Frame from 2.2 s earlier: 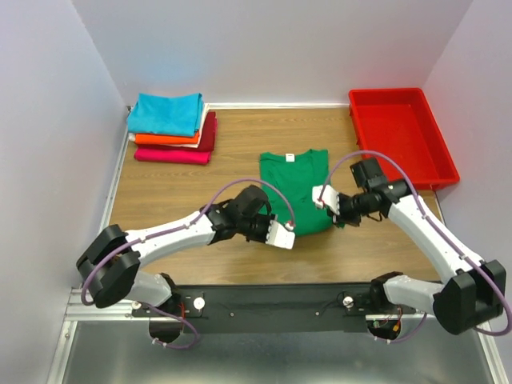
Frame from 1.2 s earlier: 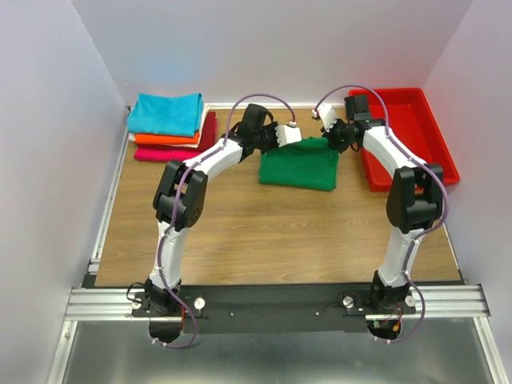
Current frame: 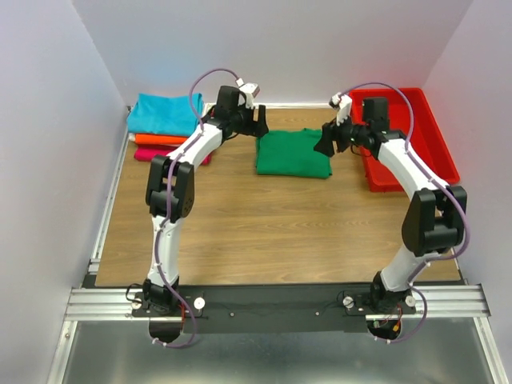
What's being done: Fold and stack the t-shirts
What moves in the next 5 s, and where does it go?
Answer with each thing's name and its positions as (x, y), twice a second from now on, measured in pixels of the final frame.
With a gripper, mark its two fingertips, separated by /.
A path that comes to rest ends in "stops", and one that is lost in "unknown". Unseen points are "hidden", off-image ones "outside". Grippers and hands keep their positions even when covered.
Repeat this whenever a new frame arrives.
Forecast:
green t-shirt: (294, 153) (294, 153) (295, 158) (285, 156) (258, 137) (231, 117) (220, 108) (220, 103) (216, 95) (231, 106) (248, 120)
robot's left gripper: (249, 126)/(266, 130) (252, 145)/(268, 145) (268, 153)/(268, 153) (256, 145)/(256, 145) (237, 135)/(237, 135) (223, 97)/(223, 97) (217, 90)/(217, 90) (217, 81)/(217, 81) (210, 74)/(210, 74) (206, 81)/(206, 81) (225, 98)/(225, 98)
robot's right gripper: (314, 148)/(325, 139) (325, 174)/(334, 165) (335, 171)/(343, 162) (343, 168)/(350, 160) (342, 168)/(349, 160) (342, 169)/(348, 160) (341, 170)/(348, 161) (341, 170)/(347, 162) (340, 172)/(346, 165) (340, 175)/(345, 167) (340, 176)/(345, 169)

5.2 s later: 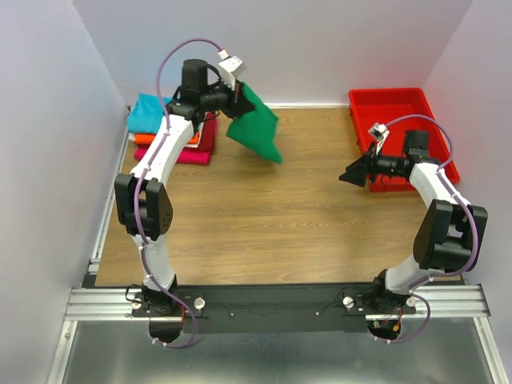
green t-shirt: (254, 126) (285, 117) (273, 162) (265, 180) (263, 184) (264, 190) (277, 207) (286, 213) (287, 214) (287, 212) (271, 198)
robot's left gripper: (252, 106)/(252, 106) (278, 90)/(278, 90) (263, 155)/(263, 155) (246, 172)/(246, 172) (242, 183)/(242, 183) (241, 187)/(241, 187) (245, 204)/(245, 203) (234, 204)/(246, 200) (245, 203)/(258, 199) (252, 199)/(254, 199) (246, 177)/(246, 177)
robot's right gripper: (340, 177)/(345, 169) (340, 177)/(347, 170) (341, 178)/(347, 170) (315, 201)/(319, 180) (302, 210)/(297, 187) (291, 192)/(290, 189) (311, 222)/(311, 220) (310, 213)/(312, 196) (308, 191)/(316, 180) (307, 182)/(317, 175) (313, 182)/(322, 175)

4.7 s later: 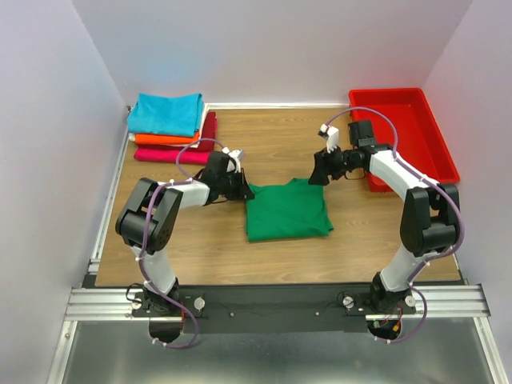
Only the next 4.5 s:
green t-shirt: (287, 211) (257, 187) (228, 166) (207, 144) (197, 124) (185, 110) (174, 106) (170, 117) stops
robot's left gripper: (253, 196)/(253, 196) (230, 162)/(230, 162) (214, 136)/(214, 136) (202, 117)/(202, 117) (193, 95)/(193, 95) (181, 82)/(181, 82) (162, 71)/(162, 71) (109, 80)/(134, 80) (138, 71)/(169, 74) (161, 135)/(189, 143)
robot's right gripper: (309, 182)/(318, 175) (314, 182)/(324, 175) (315, 183)/(324, 176) (316, 182)/(325, 175) (317, 181)/(325, 174) (317, 180)/(325, 173) (319, 180)/(327, 173) (321, 179)/(329, 173) (336, 174)/(348, 164) (371, 148)/(399, 146)

